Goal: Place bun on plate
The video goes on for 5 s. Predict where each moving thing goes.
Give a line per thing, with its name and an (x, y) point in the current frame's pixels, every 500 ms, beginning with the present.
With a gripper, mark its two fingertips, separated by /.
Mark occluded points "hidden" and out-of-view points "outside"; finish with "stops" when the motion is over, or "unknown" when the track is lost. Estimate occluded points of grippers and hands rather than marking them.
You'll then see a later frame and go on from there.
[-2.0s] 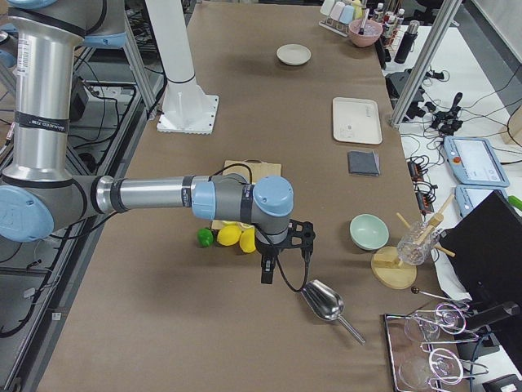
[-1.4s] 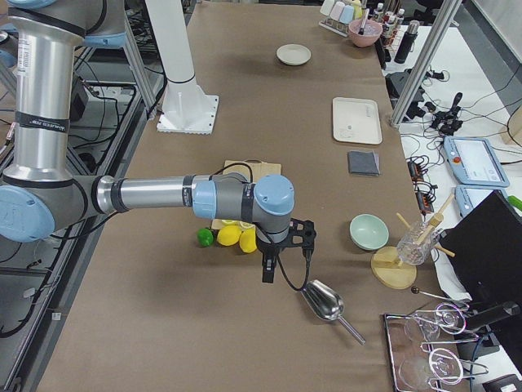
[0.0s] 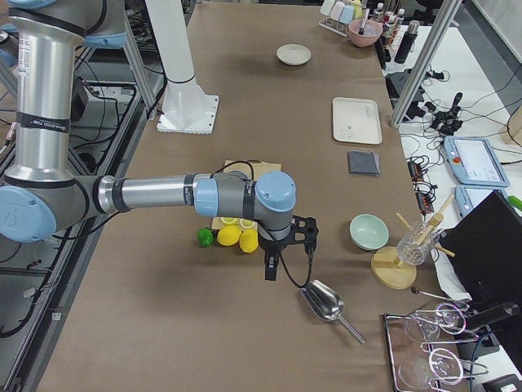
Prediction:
robot's left gripper: outside outside outside outside outside outside/(300, 2) (305, 10)/(302, 17) (303, 27)/(300, 33) (301, 37)/(298, 43) (298, 43)/(296, 49) (297, 48)/(296, 49)
robot's right gripper: (273, 247)/(271, 276) (273, 247)/(271, 276) (273, 247)/(271, 276) (273, 247)/(271, 276) (273, 247)/(271, 276) (273, 246)/(272, 275) (275, 245)/(273, 274) (276, 243)/(276, 272) (278, 241)/(277, 270) stops

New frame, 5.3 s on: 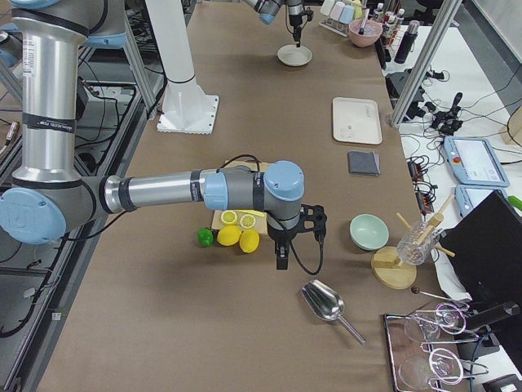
round cream plate: (294, 55) (305, 52) (312, 53) (317, 57) (314, 69) (311, 82) (309, 87) (308, 87) (307, 87) (292, 99) (276, 111)
small pale bun: hidden hidden hidden (253, 189) (253, 189) (253, 189) (253, 189) (253, 189) (253, 188) (258, 180) (264, 172)
robot's left gripper: (297, 48)/(297, 48) (307, 38)/(307, 38) (316, 41)/(316, 41) (314, 63)/(314, 63) (308, 72)/(308, 73) (303, 77)/(304, 78) (303, 77)/(303, 78) (303, 77)/(303, 77) (301, 78)/(301, 78) (288, 90)/(289, 90) (273, 100)/(273, 101)
robot's right gripper: (281, 237)/(282, 266) (294, 223)/(297, 251) (307, 191)/(311, 215) (300, 170)/(303, 190) (282, 163)/(284, 181) (264, 173)/(267, 191) (255, 175)/(257, 193) (253, 182)/(255, 197) (254, 186)/(254, 192) (258, 180)/(258, 182) (263, 173)/(263, 175)

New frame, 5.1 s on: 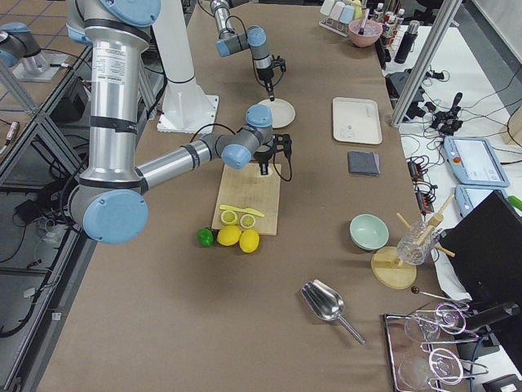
small pale bun: (264, 171) (267, 144) (270, 119) (269, 110) (269, 106) (271, 107) stops
robot's left gripper: (272, 101)/(272, 102) (276, 96)/(277, 101) (296, 73)/(295, 82) (308, 51)/(307, 60) (313, 42)/(312, 51) (313, 40)/(313, 49) (314, 41)/(313, 50) (314, 41)/(313, 51) (314, 43)/(313, 52) (315, 44)/(314, 52) (320, 35)/(320, 44)
robot's right gripper: (264, 172)/(264, 174) (272, 155)/(272, 157) (270, 120)/(270, 121) (267, 107)/(267, 108) (273, 109)/(273, 110) (273, 114)/(273, 115) (275, 108)/(275, 117) (274, 104)/(274, 116) (279, 102)/(278, 115) (289, 110)/(288, 125) (305, 160)/(308, 178)

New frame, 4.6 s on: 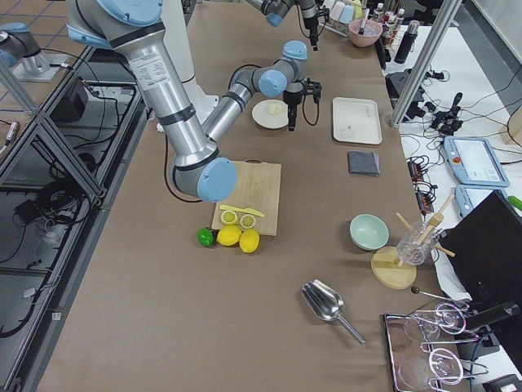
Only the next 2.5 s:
robot's left gripper: (316, 43)/(315, 52) (320, 30)/(320, 39) (321, 5)/(318, 15) outside/(311, 6) outside/(310, 2) outside/(310, 1)
robot's right gripper: (294, 123)/(294, 138) (306, 177)/(310, 197) (300, 233)/(305, 259) (295, 250)/(299, 277) stops

